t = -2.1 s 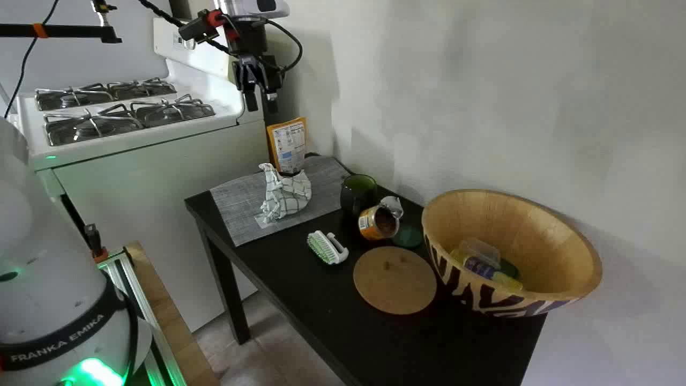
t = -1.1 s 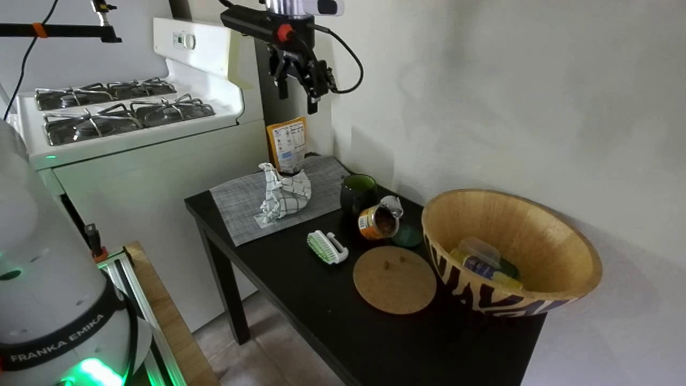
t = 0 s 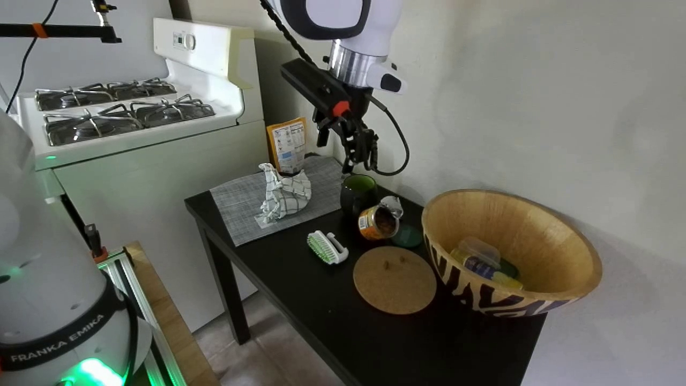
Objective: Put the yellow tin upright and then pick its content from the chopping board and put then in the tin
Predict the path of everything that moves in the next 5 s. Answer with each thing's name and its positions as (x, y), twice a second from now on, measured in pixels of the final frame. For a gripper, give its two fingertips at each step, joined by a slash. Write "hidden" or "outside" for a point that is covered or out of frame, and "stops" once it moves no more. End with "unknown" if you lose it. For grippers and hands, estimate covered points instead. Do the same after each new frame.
gripper: (347, 172)/(322, 148) (370, 197)/(350, 172) (377, 215)/(358, 189) (379, 213)/(359, 187) (392, 204)/(375, 178) (388, 207)/(374, 181) (382, 210)/(375, 196) (379, 213)/(375, 204) (378, 221)/(372, 206) (377, 216)/(376, 214) (382, 246)/(371, 228)

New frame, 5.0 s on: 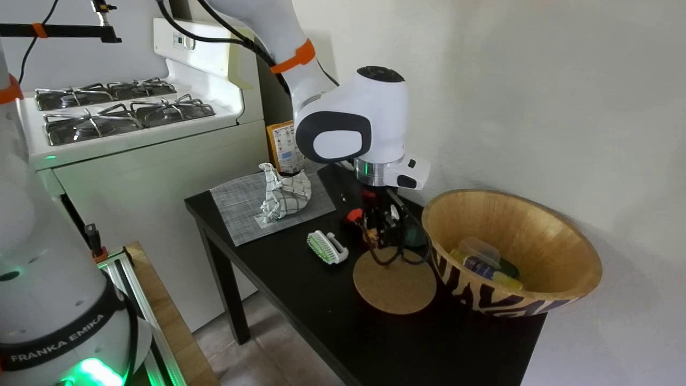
gripper: (382, 246)/(371, 228) (395, 247)/(374, 226) (393, 250)/(376, 228) (396, 263)/(383, 239) (390, 276)/(383, 256) (388, 271)/(383, 256) (392, 270)/(388, 257) (393, 269)/(389, 256) (392, 268)/(388, 255) stops

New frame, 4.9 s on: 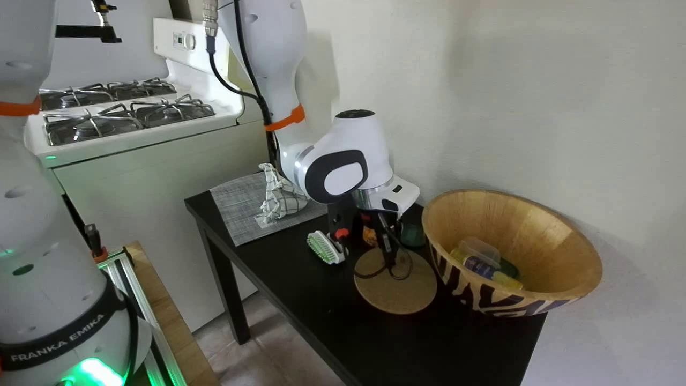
gripper: (390, 264)/(389, 258) (390, 262)/(389, 259) (392, 243)/(391, 240) (390, 217)/(389, 214) (380, 211)/(379, 208) (386, 216)/(380, 208) (397, 225)/(384, 205) (401, 241)/(390, 220) (402, 254)/(394, 235) (404, 257)/(395, 233) (402, 264)/(398, 245)

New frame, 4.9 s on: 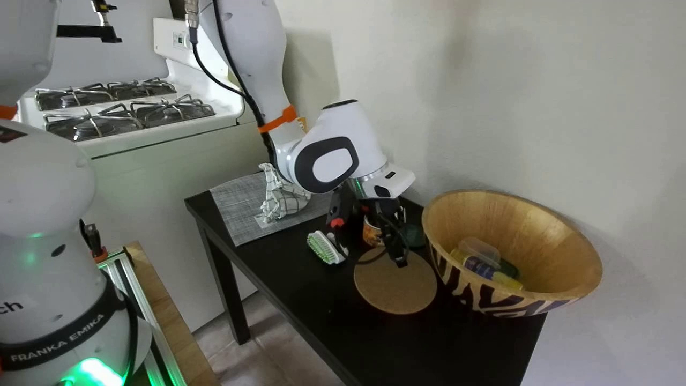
gripper: (402, 264)/(398, 244) (408, 264)/(405, 249) (410, 263)/(407, 250) (408, 261)/(406, 249) (407, 262)/(405, 251) (405, 263)/(403, 251) (404, 260)/(403, 255) (405, 264)/(403, 254) (404, 261)/(403, 257) (404, 257)/(404, 254) (403, 241)/(403, 238)

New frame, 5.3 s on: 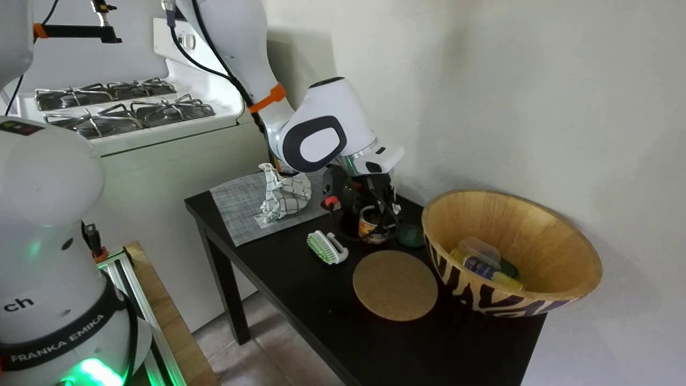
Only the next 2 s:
gripper: (394, 231)/(393, 228) (372, 205)/(371, 202) (371, 212)/(369, 209) (376, 214)/(374, 210) (381, 222)/(373, 205)

